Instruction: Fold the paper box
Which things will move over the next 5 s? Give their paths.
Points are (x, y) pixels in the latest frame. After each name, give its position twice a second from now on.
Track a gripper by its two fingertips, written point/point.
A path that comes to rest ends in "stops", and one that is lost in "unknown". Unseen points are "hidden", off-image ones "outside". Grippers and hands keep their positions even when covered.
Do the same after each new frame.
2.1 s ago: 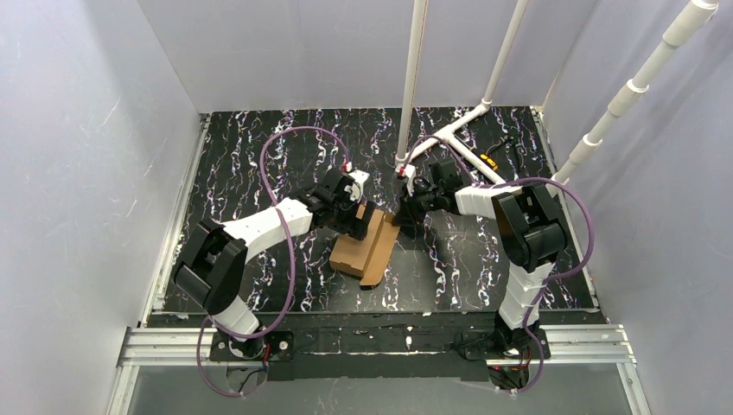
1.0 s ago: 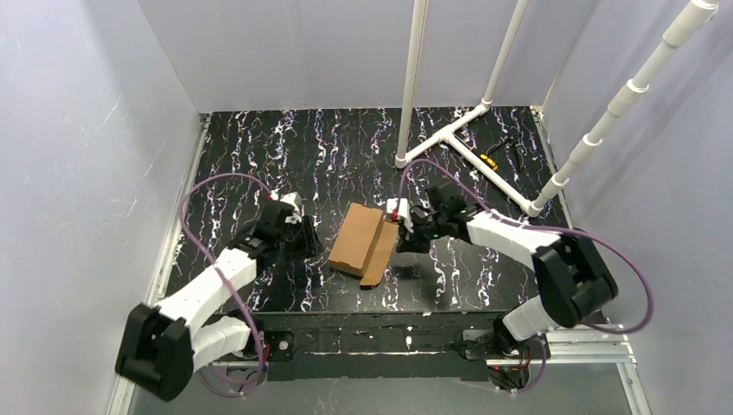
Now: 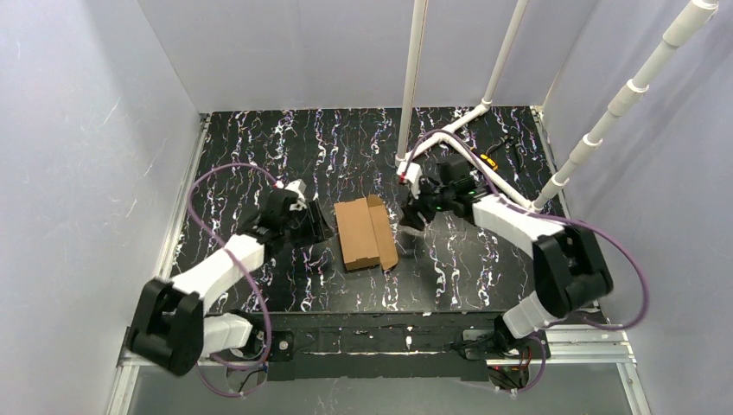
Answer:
robot's left gripper: (320, 237)/(333, 235) (325, 252)/(345, 246) (327, 255)/(346, 250) (329, 252)/(347, 248) (331, 248)/(348, 245) (330, 247)/(346, 244) (331, 247)/(348, 245) (336, 248)/(352, 245) stops
robot's right gripper: (398, 224)/(406, 205) (409, 279)/(402, 252) (393, 273)/(388, 257) (389, 266)/(388, 262) stops

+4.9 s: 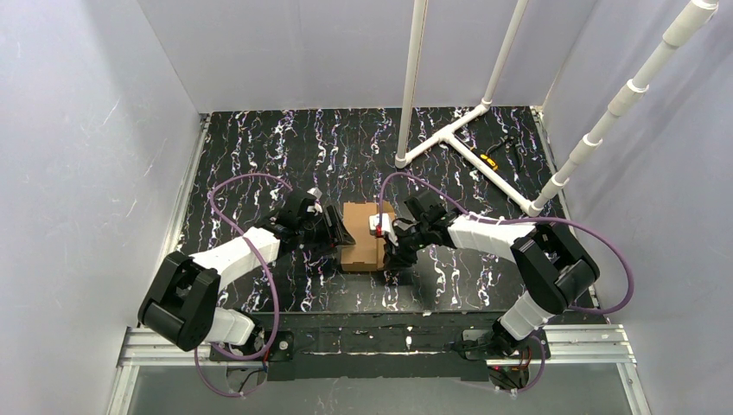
robot's right gripper: (385, 269)/(384, 263) (381, 269)/(381, 264) (381, 269)/(381, 268) (380, 268)/(380, 268) (382, 269)/(382, 269) (381, 268)/(381, 268) (380, 269)/(380, 269) (380, 272)/(380, 272) (384, 273)/(384, 270) (392, 271)/(392, 261) (396, 287)/(394, 273)

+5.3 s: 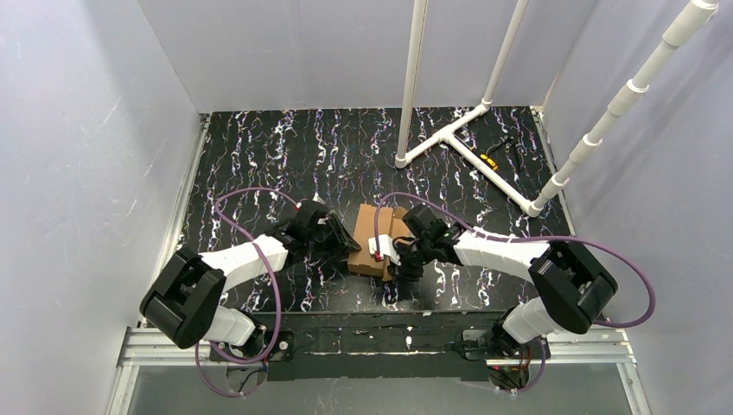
robot's left gripper: (351, 253)/(359, 248) (350, 254)/(358, 248) (350, 255)/(357, 249) (351, 255)/(358, 248) (353, 257)/(360, 248) (355, 256)/(363, 247) (355, 257)/(361, 247) (354, 257)/(361, 247) (352, 259)/(362, 248) (343, 248)/(370, 239) (338, 236)/(353, 234)
robot's right gripper: (393, 282)/(392, 272) (391, 275)/(391, 275) (391, 273)/(391, 273) (390, 274)/(390, 274) (391, 274)/(391, 274) (392, 273)/(392, 273) (391, 274)/(391, 272) (392, 272)/(392, 263) (405, 254)/(405, 242) (413, 227)/(420, 217) (413, 222)/(415, 218)

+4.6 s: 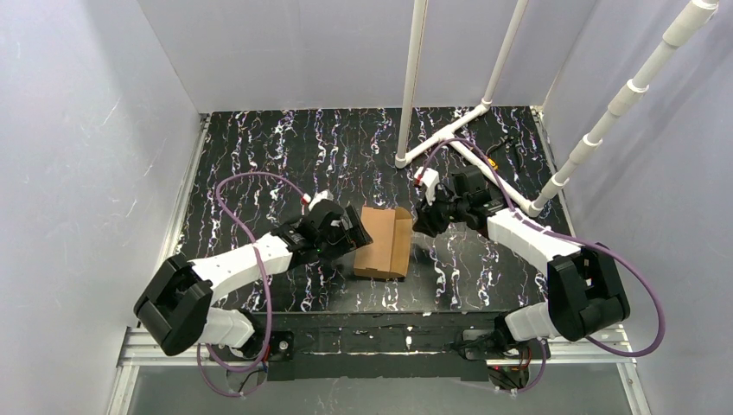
brown cardboard box: (383, 243) (382, 243) (380, 243) (374, 245) (371, 246) stops
robot's left gripper: (343, 250)/(370, 240) (339, 236)/(355, 233) (339, 235)/(348, 234) (347, 232)/(355, 231) (341, 223)/(352, 222) (324, 210)/(348, 209) (338, 219)/(361, 227) (344, 222)/(365, 228) stops
robot's right gripper: (413, 228)/(419, 218) (413, 222)/(417, 216) (400, 228)/(400, 228) (390, 239)/(390, 239) (392, 244)/(392, 244) (409, 226)/(414, 218) (408, 234)/(412, 228) (408, 235)/(413, 230) (407, 234)/(411, 230) (405, 234)/(407, 233) (404, 235)/(405, 234)

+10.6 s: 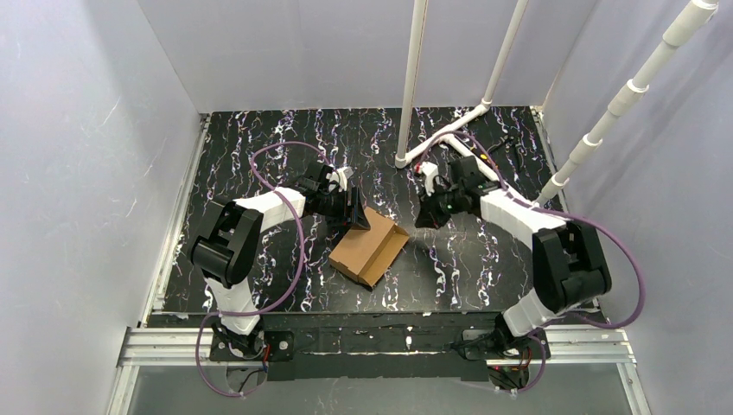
robot's left gripper: (355, 228)/(368, 227) (355, 228)/(368, 227) (355, 228)/(368, 227) (355, 228)/(368, 227) (356, 228)/(369, 227) (356, 226)/(368, 225) (352, 226)/(369, 222) (329, 210)/(353, 206) (320, 240)/(337, 235) (334, 246)/(344, 243) (342, 247)/(349, 245)
robot's right gripper: (415, 224)/(415, 224) (412, 229)/(412, 229) (413, 230)/(413, 230) (412, 239)/(412, 239) (401, 243)/(401, 243) (389, 238)/(389, 238) (397, 238)/(397, 238) (402, 253)/(402, 253) (401, 269)/(400, 268) (389, 287)/(389, 287) (368, 275)/(368, 275)

